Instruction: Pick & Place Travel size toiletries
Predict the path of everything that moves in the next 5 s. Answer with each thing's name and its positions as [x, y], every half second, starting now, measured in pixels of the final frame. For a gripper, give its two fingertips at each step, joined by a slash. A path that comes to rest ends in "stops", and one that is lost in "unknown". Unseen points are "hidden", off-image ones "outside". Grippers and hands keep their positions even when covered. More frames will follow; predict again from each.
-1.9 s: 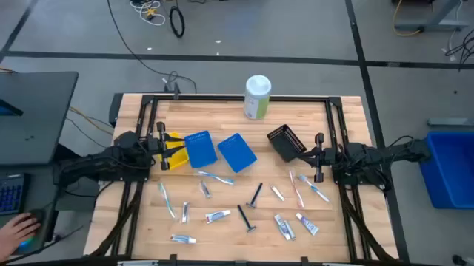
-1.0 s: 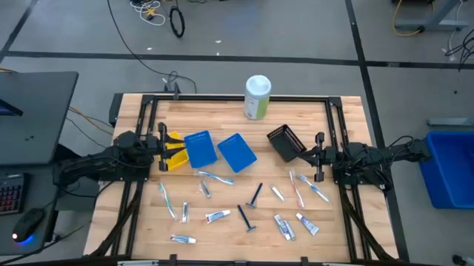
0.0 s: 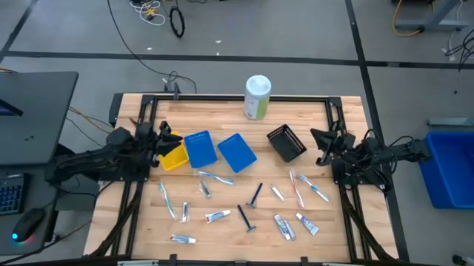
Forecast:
wrapped green toothbrush: [167, 201] [167, 201] [167, 201] [167, 201] hidden hidden hidden [170, 146] stops
robot's left gripper: [184, 138]/[182, 142] [195, 142]/[195, 147] [193, 166]/[194, 171] [172, 194]/[169, 202] [168, 196]/[163, 202] [168, 198]/[167, 199] [177, 179]/[177, 180] [170, 145]/[172, 145] [168, 147]/[170, 147] [169, 147]/[172, 148] [178, 141]/[184, 144]
robot's right gripper: [311, 130]/[311, 130] [306, 135]/[306, 135] [300, 138]/[303, 132] [298, 141]/[302, 132] [300, 137]/[303, 130] stops

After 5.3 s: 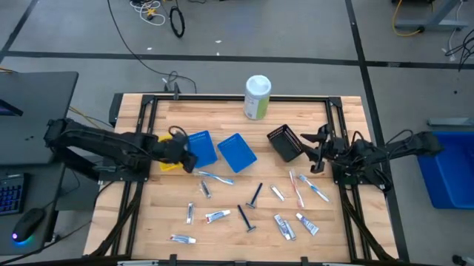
small clear-wrapped packet: [190, 214] [190, 214] [189, 213] [188, 208] [190, 196] hidden hidden hidden hidden [202, 151] [202, 151]
robot's left gripper: [195, 158]/[199, 161] [194, 193]/[198, 197] [186, 205]/[193, 211] [187, 203]/[190, 206] [198, 177]/[200, 179] [212, 139]/[214, 141] [210, 140]/[212, 142] [204, 147]/[207, 149] [205, 147]/[211, 152] [200, 144]/[203, 152] [209, 155]/[210, 163]
robot's right gripper: [298, 143]/[300, 135] [296, 143]/[298, 135] [296, 143]/[298, 135] [295, 143]/[297, 136] [295, 141]/[297, 134] [295, 140]/[297, 134] [294, 140]/[297, 134] [294, 141]/[297, 134] [294, 140]/[297, 134] [296, 140]/[298, 133] [278, 148]/[280, 140]

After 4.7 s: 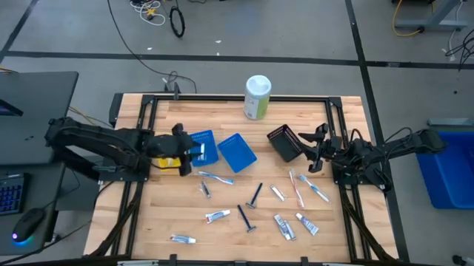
dark disposable razor: [255, 196] [255, 196] [255, 196] [253, 194] [251, 180] [244, 161] [238, 153] stops
robot's left gripper: [201, 145]/[203, 154] [210, 154]/[210, 162] [210, 154]/[211, 162] [210, 153]/[211, 162] [210, 150]/[211, 158] stops
robot's right gripper: [296, 142]/[297, 134] [263, 168]/[263, 158] [258, 194]/[256, 187] [259, 194]/[257, 191] [252, 191]/[252, 190] [241, 145]/[242, 144] [238, 151]/[239, 149] [237, 151]/[240, 144] [256, 164]/[259, 156] [283, 189]/[287, 181] [295, 210]/[299, 202]

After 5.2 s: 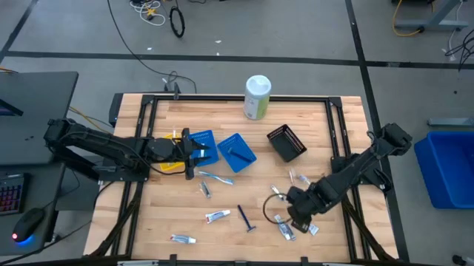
white and purple tube: [308, 225] [308, 225] [307, 220] [299, 217] hidden hidden [281, 145] hidden hidden hidden [280, 146]
robot's left gripper: [210, 148]/[211, 157] [210, 148]/[211, 156] [210, 148]/[211, 157] [210, 148]/[211, 156] [210, 148]/[211, 156] [210, 148]/[211, 156] [210, 148]/[211, 156] [210, 148]/[211, 156] [210, 149]/[212, 156] [213, 161]/[214, 168] [228, 174]/[227, 182]
robot's right gripper: [300, 218]/[305, 209] [306, 230]/[312, 218] [305, 221]/[310, 212] [298, 220]/[299, 217] [274, 190]/[276, 187] [284, 142]/[287, 139] [283, 142]/[288, 137] [264, 143]/[271, 136] [245, 154]/[249, 148] [248, 164]/[250, 159] [247, 163]/[250, 157]

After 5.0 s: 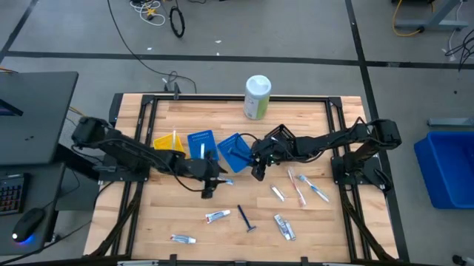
wrapped blue toothbrush: [215, 177] [215, 177] [215, 177] [215, 178] [214, 179] [211, 177] [196, 155] [172, 140] [172, 142] [173, 144] [173, 146]
robot's left gripper: [228, 174]/[227, 182] [227, 178]/[225, 187] [224, 174]/[223, 184] [217, 177]/[216, 184] [218, 185]/[218, 186] [218, 179]/[218, 180] [193, 143]/[194, 144] [174, 138]/[175, 138] [174, 138]/[178, 139] [171, 139]/[177, 141] [174, 132]/[181, 134]

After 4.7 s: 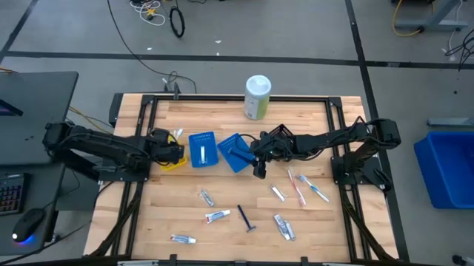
robot's left gripper: [168, 141]/[175, 143] [183, 128]/[190, 132] [207, 142]/[211, 147] [219, 172]/[220, 179] [212, 197]/[209, 205] [211, 199]/[210, 203] [217, 169]/[217, 172] [206, 143]/[209, 145] [202, 142]/[207, 146] [216, 141]/[220, 146] [210, 136]/[213, 140]
robot's right gripper: [246, 162]/[248, 152] [246, 161]/[248, 153] [244, 160]/[246, 152] [244, 160]/[246, 151] [244, 160]/[246, 152] [244, 160]/[246, 152] [244, 160]/[246, 152] [244, 160]/[246, 152] [244, 160]/[246, 152] [243, 160]/[245, 151] [240, 187]/[241, 180]

